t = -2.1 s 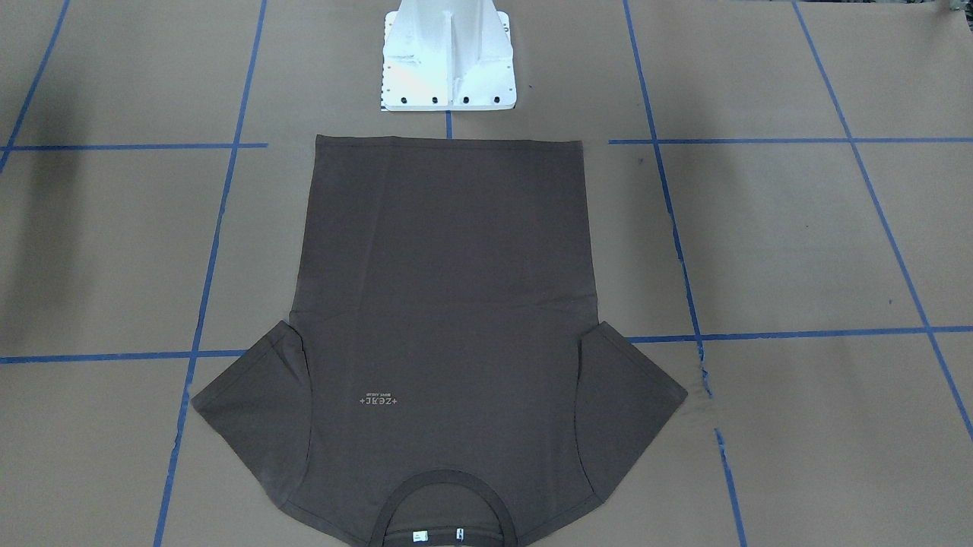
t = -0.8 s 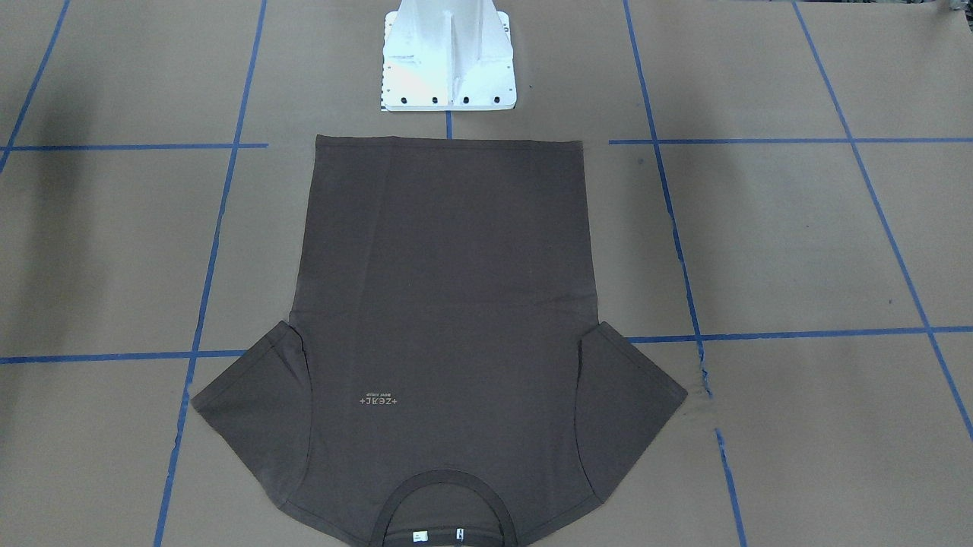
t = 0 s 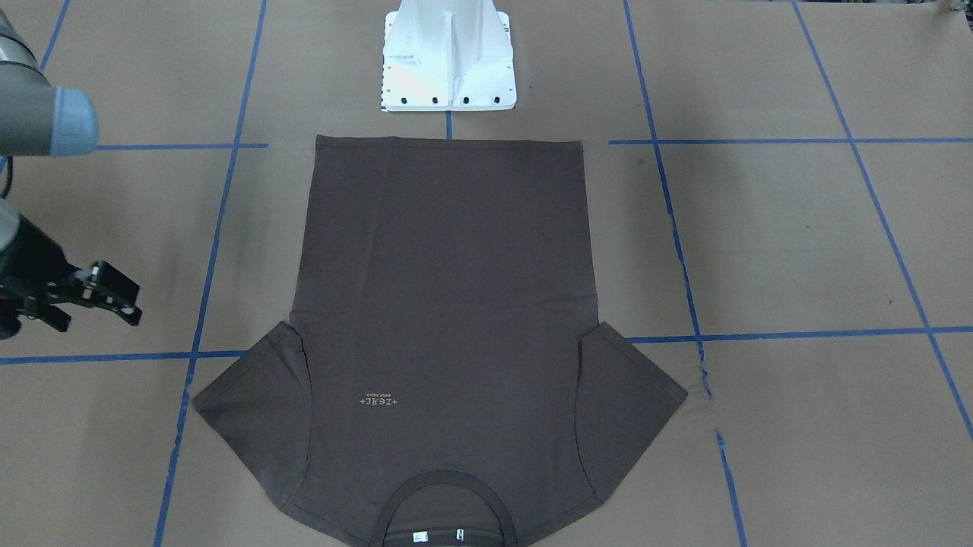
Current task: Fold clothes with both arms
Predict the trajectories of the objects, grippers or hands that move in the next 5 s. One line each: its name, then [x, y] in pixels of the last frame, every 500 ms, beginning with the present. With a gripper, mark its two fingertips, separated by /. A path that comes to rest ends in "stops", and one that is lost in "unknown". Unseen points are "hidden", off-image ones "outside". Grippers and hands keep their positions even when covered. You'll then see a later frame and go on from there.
robot's right gripper: [144, 324]/[78, 329] [208, 384]/[155, 377] [226, 401]/[178, 392] [229, 409]/[187, 400] [219, 414]/[187, 407] [215, 414]/[184, 407] [214, 413]/[185, 406] [209, 411]/[190, 407] [203, 409]/[197, 408] [210, 405]/[209, 405] [259, 389]/[259, 389]

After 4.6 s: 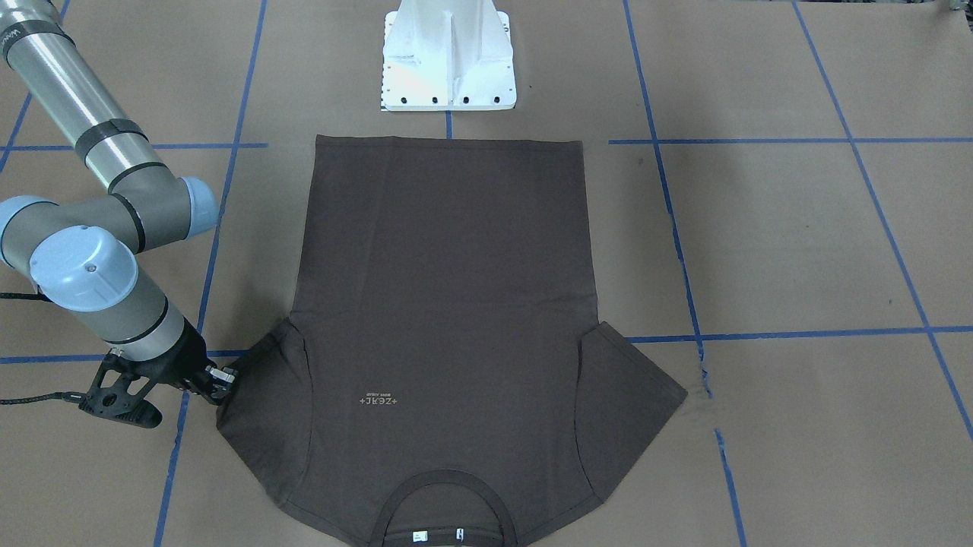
robot's left gripper: outside outside outside outside outside/[951, 186] [889, 248]/[838, 238] [792, 305]/[742, 305] [744, 352]/[696, 360] [718, 383]/[678, 391] [703, 389]/[670, 395] [694, 390]/[665, 395]
robot's right gripper: [219, 401]/[218, 401] [284, 386]/[283, 386] [333, 408]/[332, 408] [339, 425]/[330, 422] [374, 398]/[330, 384] [327, 324]/[275, 313] [280, 288]/[230, 280] [268, 293]/[218, 284] stops

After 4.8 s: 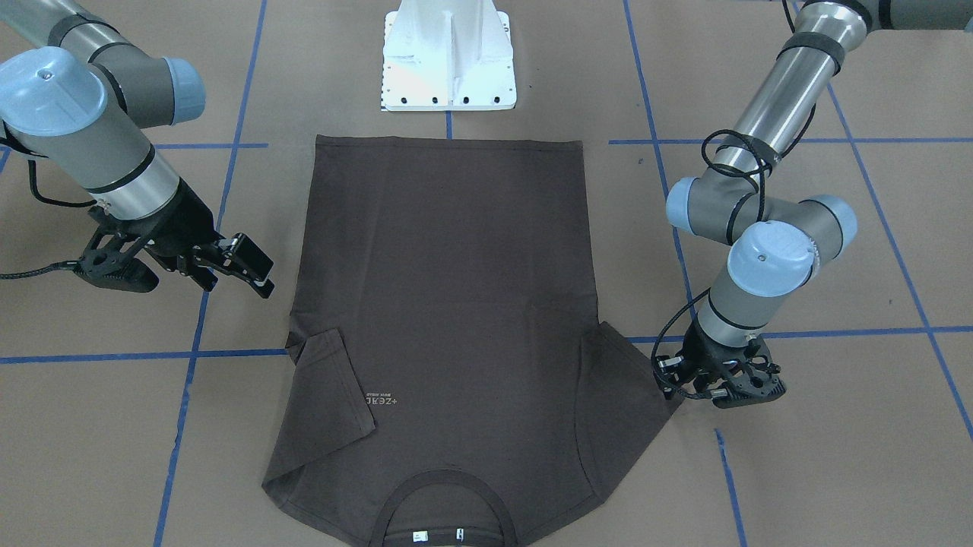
robot's left gripper: [697, 390]/[667, 395] [690, 393]/[662, 397] [687, 395]/[664, 399] [661, 400]/[660, 400] [607, 393]/[605, 394] [576, 407]/[575, 407] [582, 413]/[578, 414] [597, 356]/[558, 357] [599, 291]/[562, 288] [605, 287]/[569, 285] [606, 288]/[570, 286]
robot's right gripper: [269, 294]/[216, 288] [268, 294]/[216, 288] [268, 295]/[216, 288] [268, 296]/[216, 290] [271, 296]/[219, 289] [277, 294]/[225, 288] [284, 292]/[232, 286] [333, 260]/[284, 255] [383, 168]/[339, 164] [367, 151]/[330, 140] [348, 153]/[315, 138]

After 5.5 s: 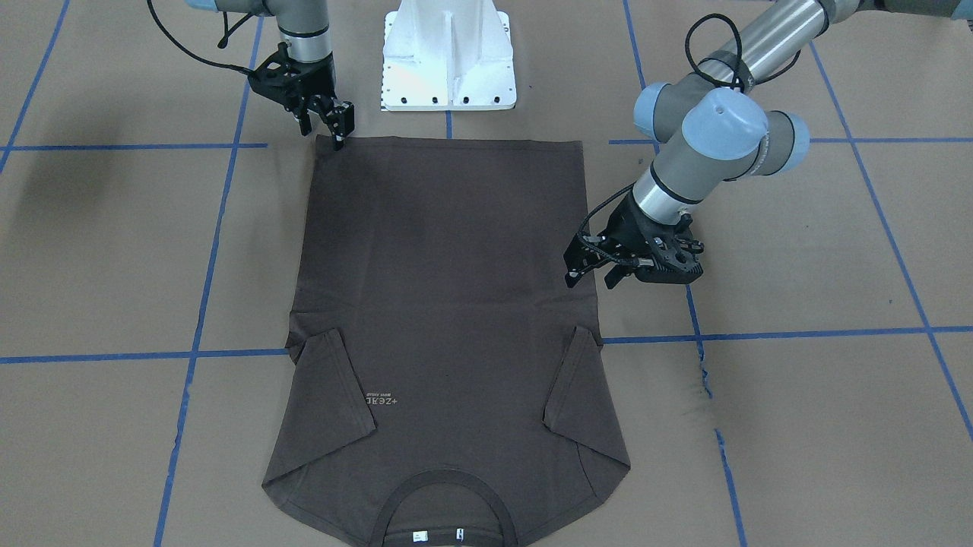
dark brown T-shirt: [445, 346] [445, 346] [445, 346] [445, 346] [445, 346] [445, 346] [445, 346] [445, 346] [446, 334] [447, 316] [448, 297]
robot's left gripper: [606, 287]/[569, 286] [605, 287]/[569, 286] [606, 281]/[570, 280] [594, 205]/[563, 209] [578, 162]/[550, 171] [579, 144]/[553, 154] [584, 140]/[560, 150] [579, 144]/[566, 149] [570, 142]/[569, 143] [559, 120]/[558, 120] [548, 72]/[548, 72]
robot's right gripper: [338, 150]/[309, 137] [330, 147]/[315, 140] [324, 141]/[324, 140] [329, 132]/[329, 131] [330, 130]/[329, 130] [330, 130]/[329, 130] [331, 130]/[330, 129] [330, 130]/[329, 130] [329, 131]/[329, 130] [324, 126]/[323, 126] [310, 90]/[310, 89]

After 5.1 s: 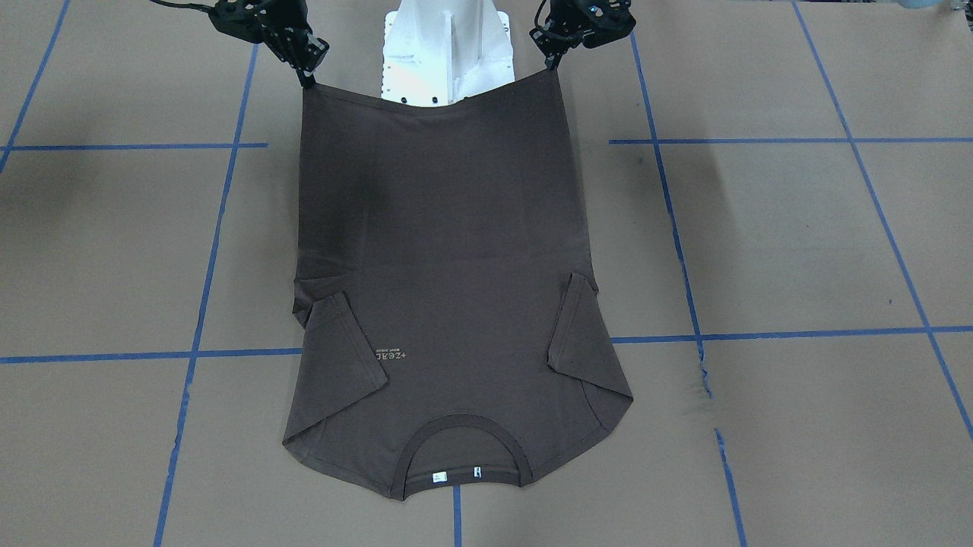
dark brown T-shirt: [448, 295] [448, 306] [452, 331] [455, 351] [455, 358] stops
robot's left gripper: [547, 72]/[547, 72] [552, 130]/[551, 131] [587, 234]/[586, 235] [613, 322]/[612, 323] [624, 353]/[623, 353] [623, 370]/[622, 370] [628, 377]/[627, 377] [627, 376]/[614, 382] [631, 373]/[617, 379] [641, 370]/[628, 376] [643, 368]/[628, 375]
robot's right gripper: [310, 88]/[309, 88] [310, 133]/[309, 133] [304, 250]/[303, 249] [298, 356]/[297, 355] [291, 402]/[290, 402] [288, 415]/[287, 415] [292, 423]/[290, 422] [321, 418]/[285, 399] [303, 333]/[266, 317] [312, 283]/[279, 268] [318, 275]/[289, 261]

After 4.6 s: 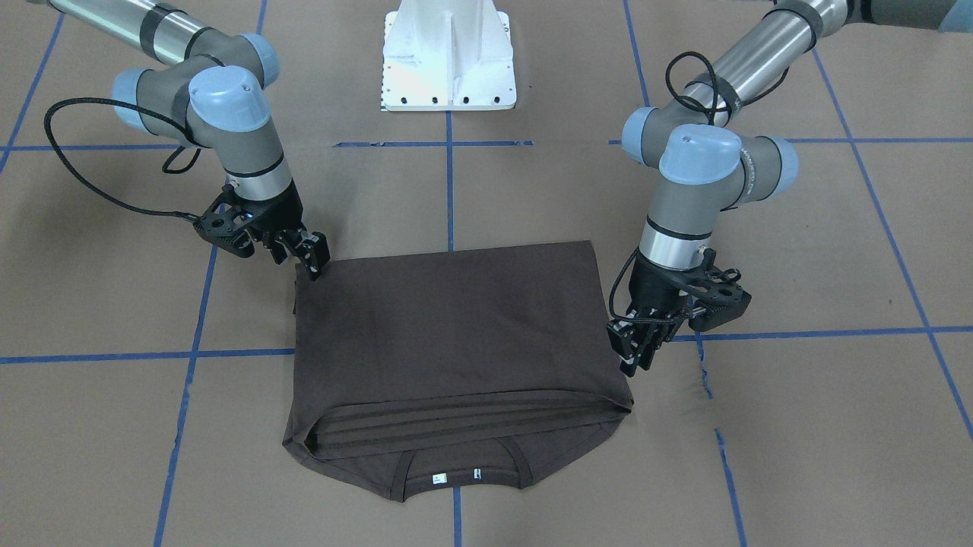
dark brown T-shirt: [455, 363] [455, 363] [454, 363] [453, 362] [424, 319] [396, 274] [386, 254] [376, 235] stops
robot's left gripper: [642, 369]/[628, 375] [643, 368]/[628, 375] [643, 368]/[628, 375] [643, 368]/[628, 375] [642, 368]/[627, 375] [637, 367]/[622, 374] [619, 345]/[604, 350] [571, 253]/[556, 258] [551, 215]/[534, 224] [543, 200]/[527, 210] [540, 196]/[524, 206]
robot's right gripper: [315, 279]/[283, 263] [317, 274]/[292, 262] [317, 271]/[299, 263] [308, 266]/[308, 266] [302, 208]/[302, 208] [309, 104]/[308, 103] [326, 78]/[297, 74] [304, 122]/[261, 113] [300, 198]/[256, 187] [298, 210]/[254, 198] [298, 212]/[253, 200]

